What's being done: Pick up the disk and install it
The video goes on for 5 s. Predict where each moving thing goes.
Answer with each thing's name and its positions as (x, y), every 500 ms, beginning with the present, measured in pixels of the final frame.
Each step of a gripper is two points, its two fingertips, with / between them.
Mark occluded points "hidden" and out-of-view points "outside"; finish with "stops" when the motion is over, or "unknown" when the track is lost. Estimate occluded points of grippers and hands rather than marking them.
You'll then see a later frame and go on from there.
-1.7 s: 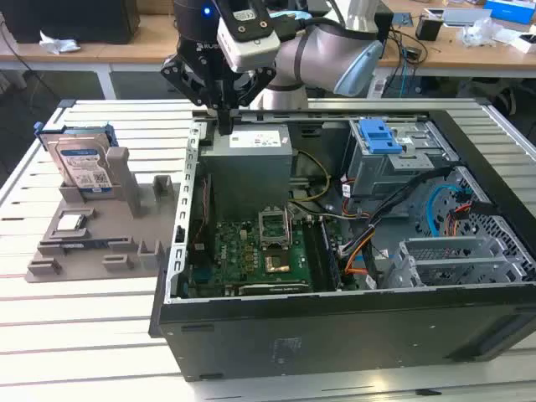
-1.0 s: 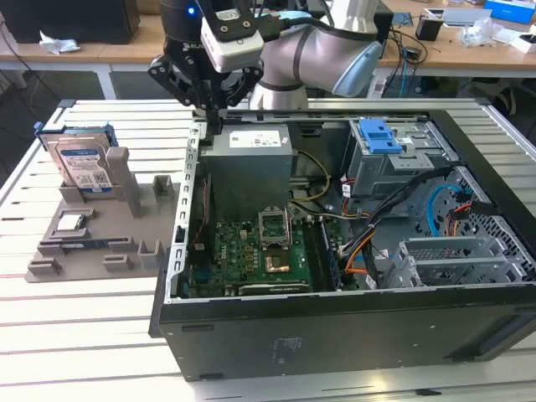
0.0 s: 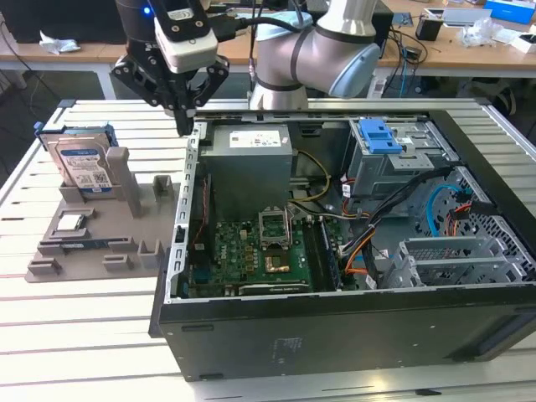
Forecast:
black two-finger gripper: (183, 135)/(188, 134) (171, 135)/(177, 135) (162, 136)/(168, 135) (155, 136)/(161, 135) (139, 136)/(145, 135) (123, 136)/(130, 135) (108, 136)/(115, 134) (93, 135)/(100, 134) (78, 135)/(85, 133) (63, 134)/(70, 133) (49, 133)/(56, 131)

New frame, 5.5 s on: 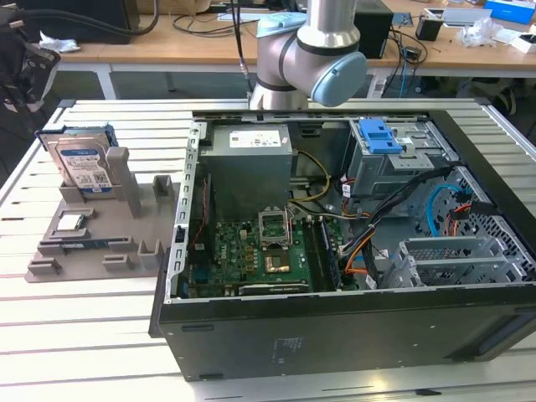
black two-finger gripper: (36, 131)/(44, 129) (28, 128)/(36, 126) (24, 126)/(31, 123) (25, 124)/(33, 121) (26, 121)/(34, 119) stops

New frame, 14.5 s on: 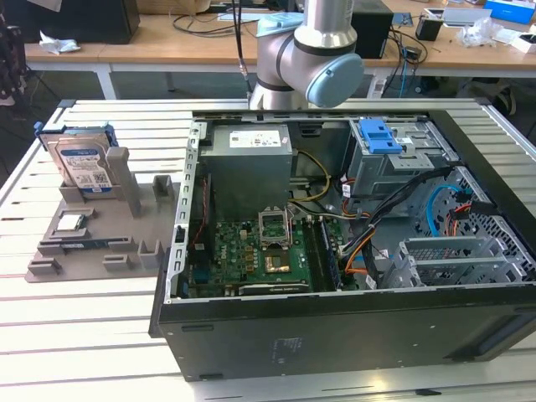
black two-finger gripper: (24, 119)/(28, 116) (22, 122)/(31, 113) (20, 125)/(34, 111) (22, 125)/(37, 111) (28, 123)/(39, 112) (32, 122)/(44, 110) (37, 122)/(49, 108) (43, 123)/(54, 108) (48, 128)/(59, 112) (52, 136)/(63, 119) (56, 142)/(67, 125)

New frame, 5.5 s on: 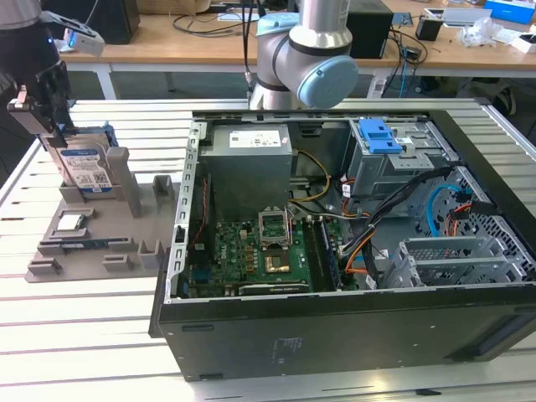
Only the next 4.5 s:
black two-finger gripper: (59, 148)/(70, 131) (61, 152)/(72, 134) (63, 156)/(73, 138) (65, 159)/(75, 142) stops

